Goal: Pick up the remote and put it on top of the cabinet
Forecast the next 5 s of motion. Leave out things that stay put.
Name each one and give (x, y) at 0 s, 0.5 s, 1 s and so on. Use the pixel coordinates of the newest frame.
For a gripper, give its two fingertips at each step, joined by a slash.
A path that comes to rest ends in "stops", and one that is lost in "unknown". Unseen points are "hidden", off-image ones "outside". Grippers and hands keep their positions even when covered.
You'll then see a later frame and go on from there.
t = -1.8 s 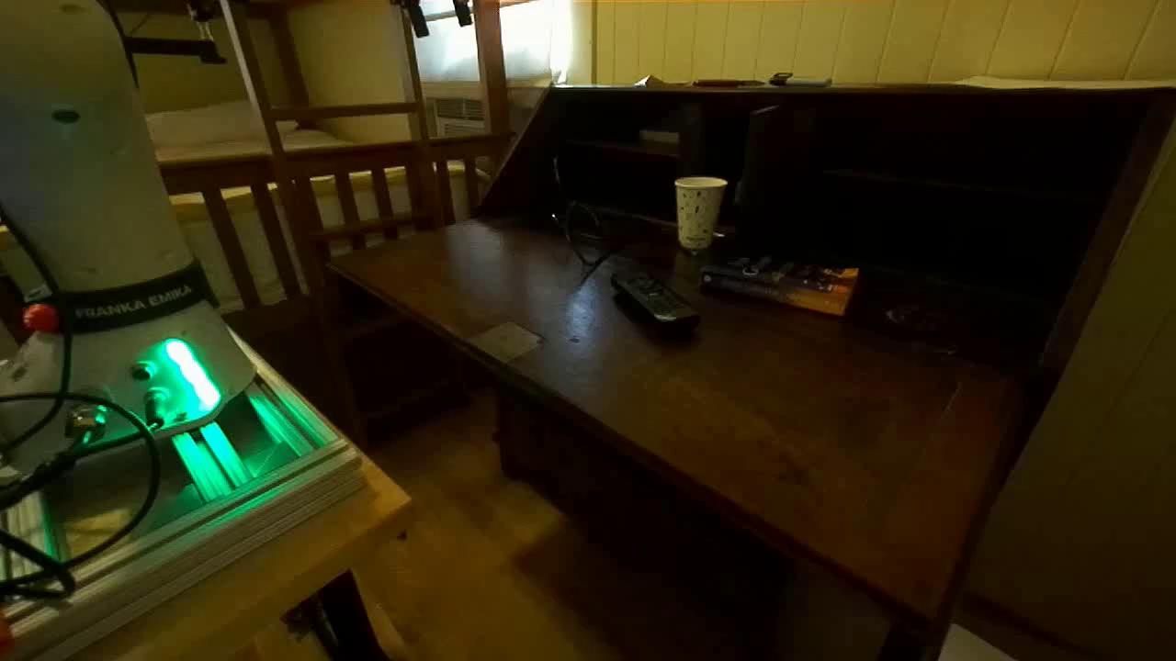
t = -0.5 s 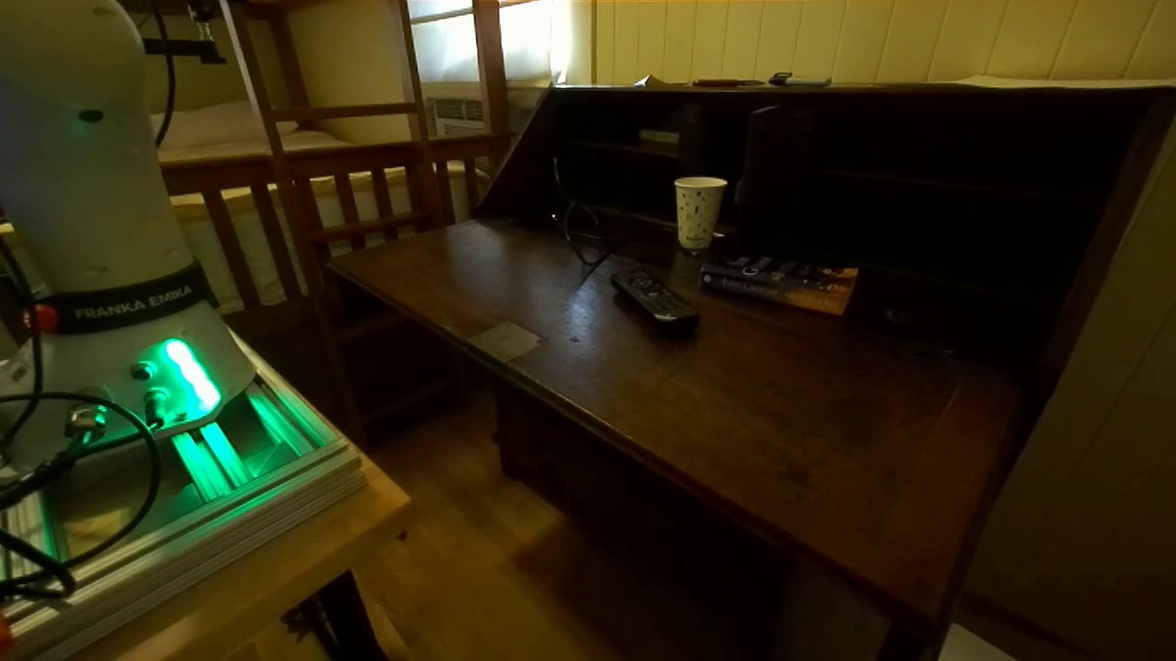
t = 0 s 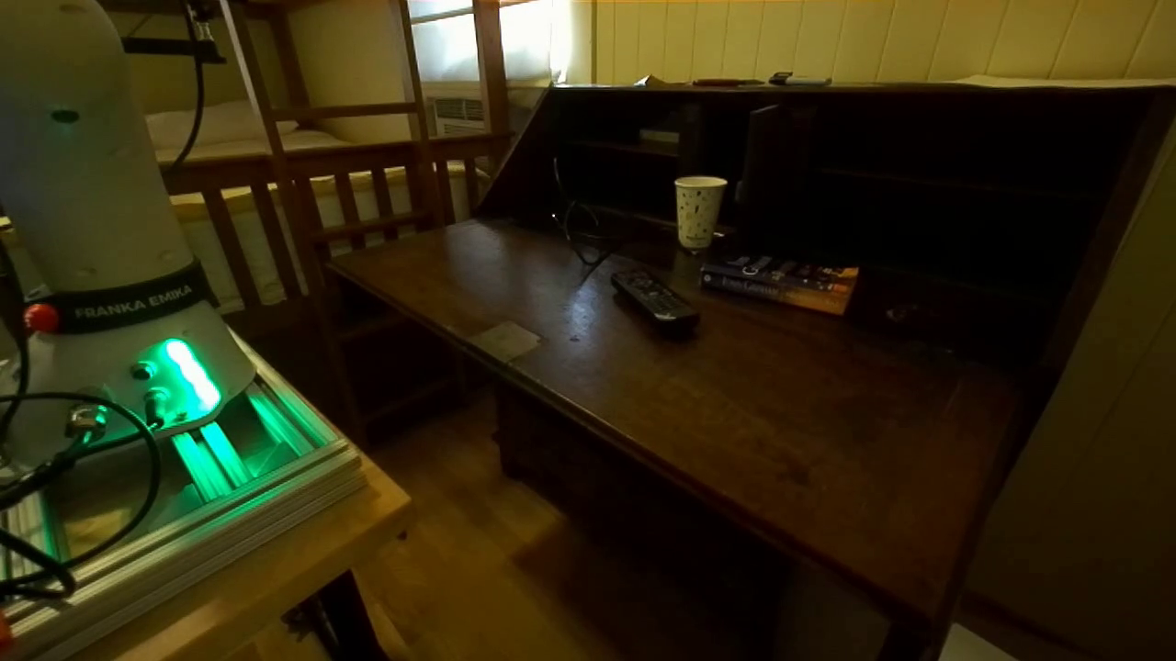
gripper: outside outside (671, 56)/(577, 51) (680, 70)/(591, 64) (784, 198)/(690, 206) (806, 242)/(711, 250) (713, 307)/(636, 323) (700, 297)/(632, 320) (701, 294)/(631, 308) (720, 299)/(650, 311) (715, 322)/(650, 334)

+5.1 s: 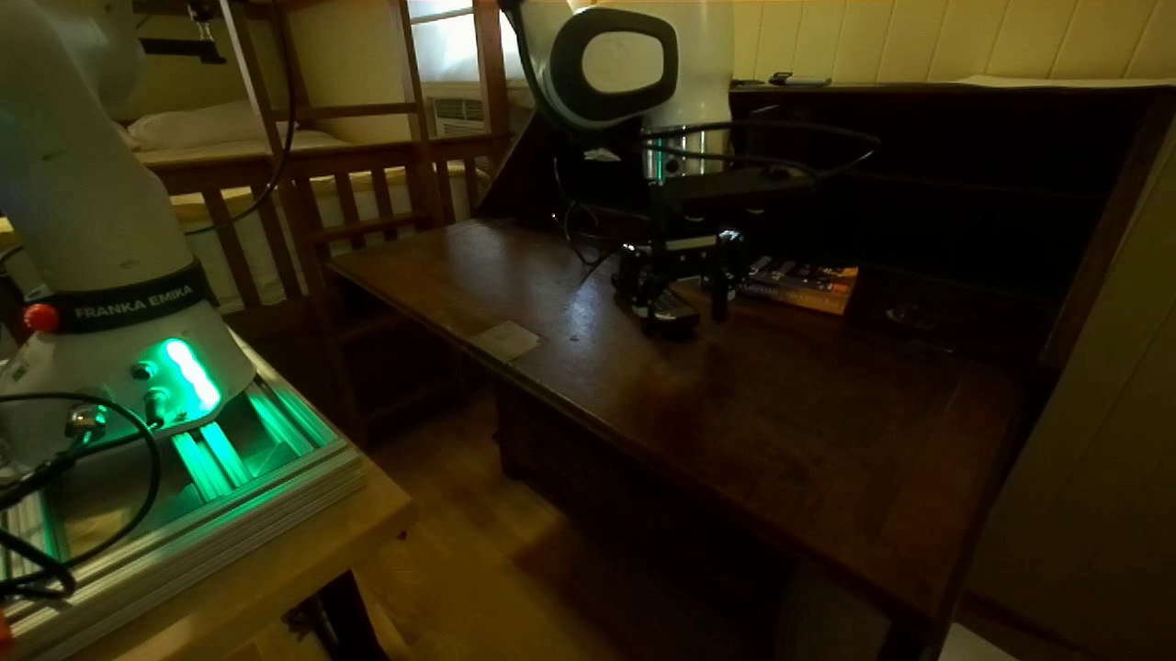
black remote control: (654, 301) (655, 301) (655, 302) (639, 272) (592, 170) (562, 129) (566, 100) (556, 73) (554, 70) (557, 59) (561, 49)
gripper: (716, 321)/(651, 334) (709, 316)/(649, 330) (697, 323)/(659, 333) (676, 304)/(636, 310) (615, 189)/(575, 191) (594, 162)/(554, 163) (596, 120)/(561, 128) (574, 76)/(543, 83) (574, 81)/(542, 87) (568, 48)/(538, 55) (570, 48)/(541, 53)

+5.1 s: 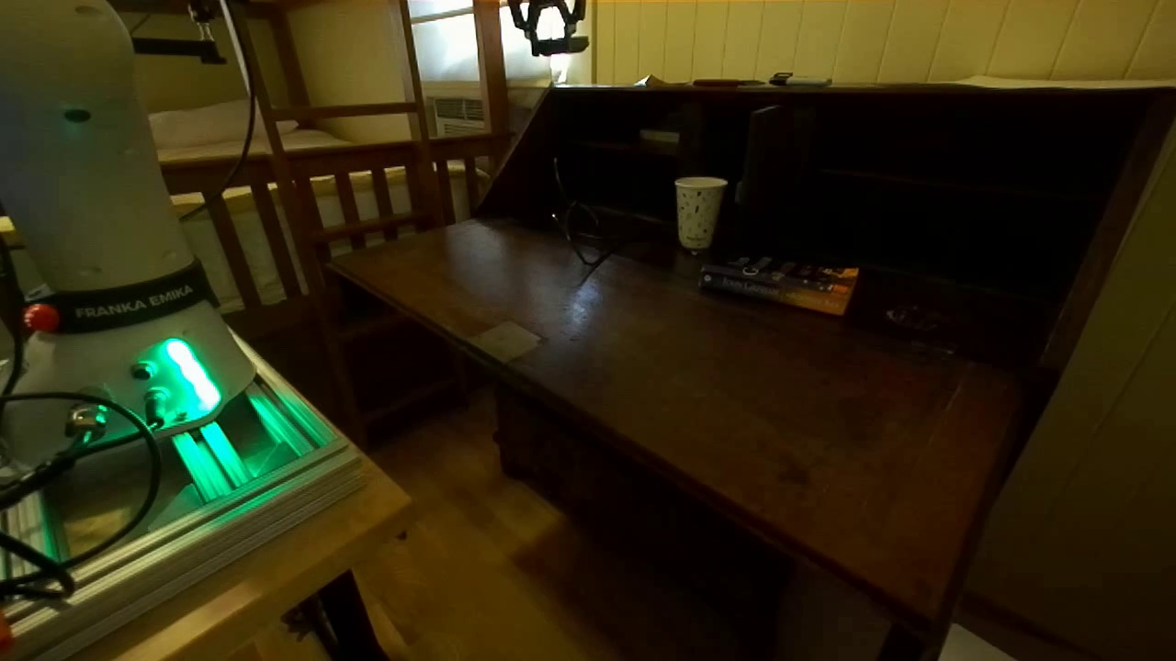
black remote control: (562, 46) (576, 46) (586, 45) (595, 48) (598, 57) (595, 57) (601, 57) (600, 62) (597, 69) (595, 64) (592, 58)
gripper: (569, 50)/(541, 55) (580, 55)/(554, 60) (584, 58)/(562, 61) (593, 61)/(573, 63) (590, 73)/(571, 74) (585, 73)/(567, 72) (593, 73)/(574, 73) (593, 77)/(574, 77) (592, 86)/(573, 86) (587, 78)/(568, 78) (588, 76)/(569, 76)

